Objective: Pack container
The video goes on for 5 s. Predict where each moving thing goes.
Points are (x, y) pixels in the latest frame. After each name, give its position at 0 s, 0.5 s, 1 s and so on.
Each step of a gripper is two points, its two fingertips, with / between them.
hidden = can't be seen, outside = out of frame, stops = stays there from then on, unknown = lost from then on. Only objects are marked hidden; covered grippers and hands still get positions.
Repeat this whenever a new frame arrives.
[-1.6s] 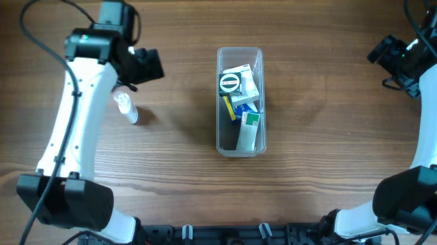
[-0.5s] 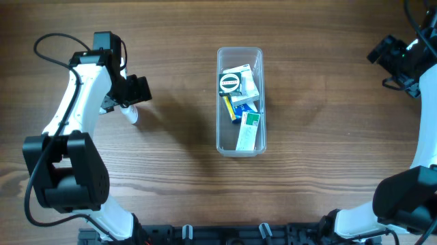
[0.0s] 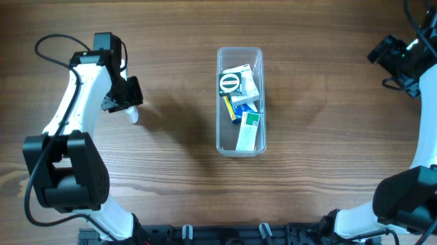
small white bottle: (127, 108) (160, 109) (193, 111) (227, 112) (236, 127) stops
robot's left gripper: (124, 107)/(138, 104) (127, 107)/(135, 104) (137, 93)/(145, 91) (217, 111)/(227, 112) (232, 125)/(241, 125) (227, 125)/(239, 125) (216, 105)/(251, 106) (175, 128)/(220, 137) (165, 148)/(209, 162) (170, 151)/(202, 162) (149, 149)/(182, 163)

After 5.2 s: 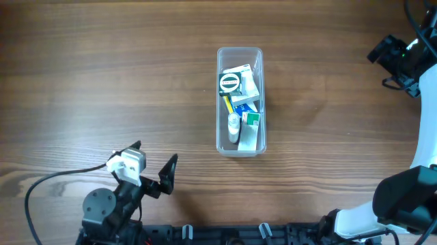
robot's left gripper: (141, 142)/(176, 154) (145, 134)/(177, 149) (133, 121)/(171, 138) (140, 127)/(175, 142) stops
robot's right gripper: (375, 56)/(403, 80) (375, 56)/(403, 80) (375, 56)/(403, 80) (375, 56)/(403, 80) (375, 56)/(403, 80) (375, 56)/(403, 80) (367, 39)/(404, 62) (379, 96)/(419, 116) (335, 115)/(367, 119) (312, 126)/(345, 124) (311, 126)/(343, 125)

